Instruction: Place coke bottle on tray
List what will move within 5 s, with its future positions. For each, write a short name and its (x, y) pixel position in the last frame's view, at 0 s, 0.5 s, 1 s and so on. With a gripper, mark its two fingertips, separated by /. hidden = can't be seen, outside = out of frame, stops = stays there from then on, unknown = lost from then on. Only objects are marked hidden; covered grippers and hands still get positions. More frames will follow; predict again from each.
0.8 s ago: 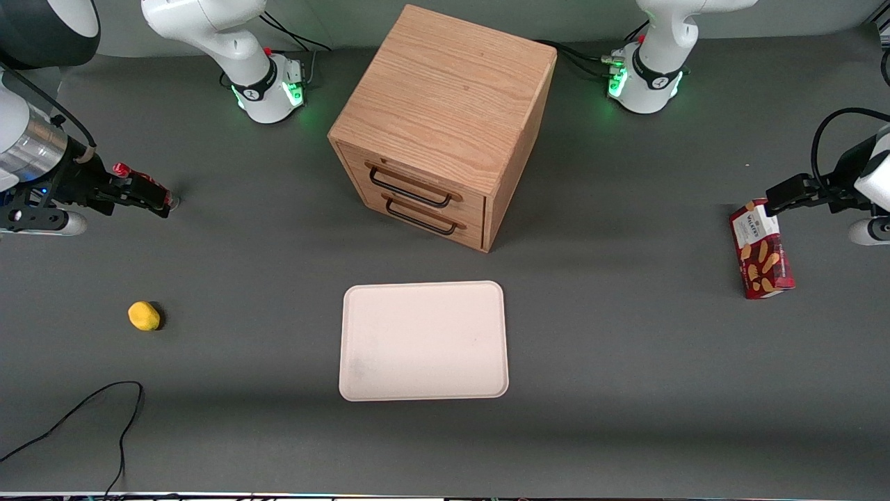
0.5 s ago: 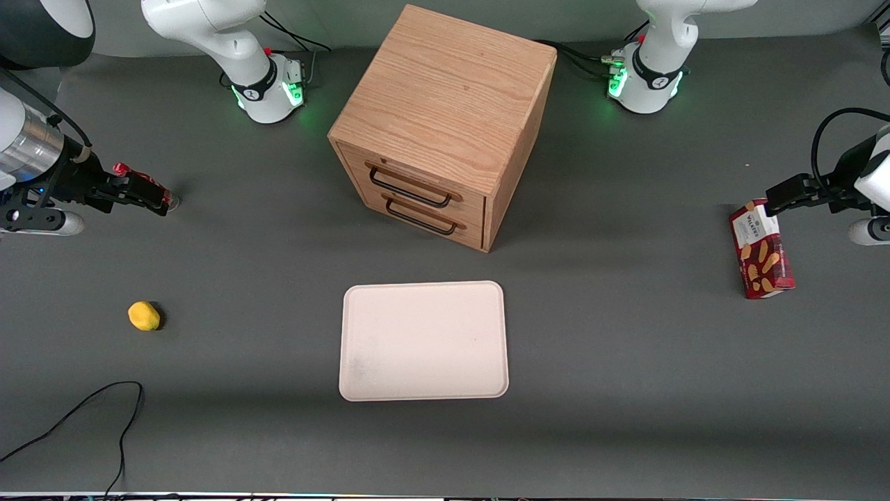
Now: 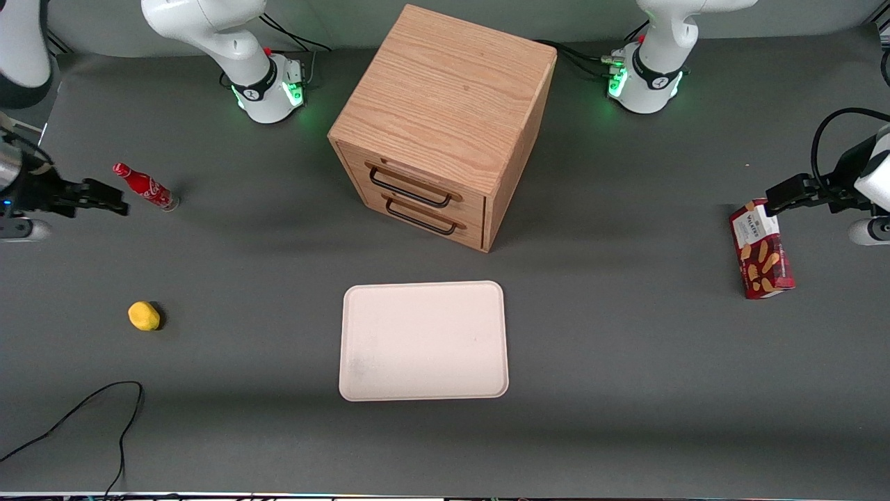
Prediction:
red coke bottle: (149, 188) (149, 188) (149, 188) (149, 188) (149, 188) (151, 187) (142, 195) (155, 220) (213, 261) (271, 302) (312, 330)
gripper: (79, 213)/(127, 211) (66, 192)/(110, 185) (93, 187)/(130, 178) (108, 182)/(143, 173) (118, 180)/(142, 174) (127, 178)/(139, 175) (119, 181)/(132, 177) (91, 211)/(107, 206) (121, 257)/(138, 250) (234, 292)/(251, 284) (311, 330)/(326, 323)

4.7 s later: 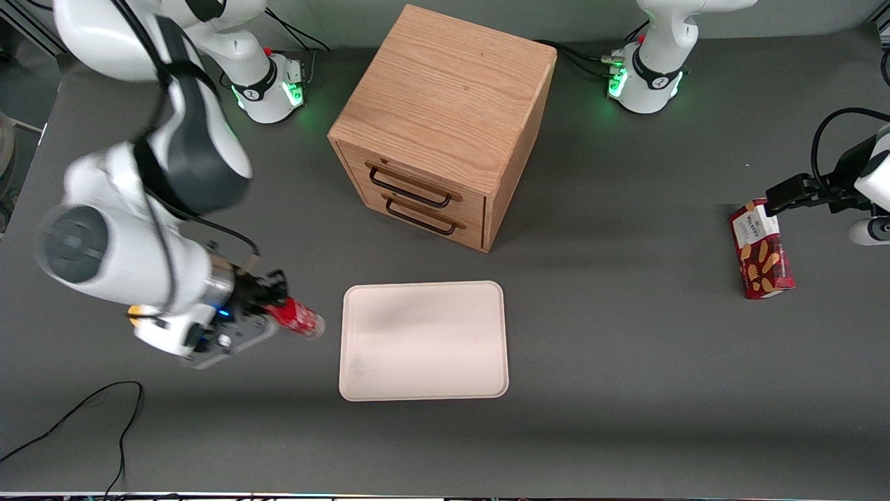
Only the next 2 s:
red coke bottle: (293, 317) (324, 338) (354, 360) (362, 367) (362, 367)
gripper: (268, 311)/(284, 303) (328, 336)/(343, 329) (341, 353)/(355, 347) (331, 363)/(370, 351) (304, 364)/(349, 352)

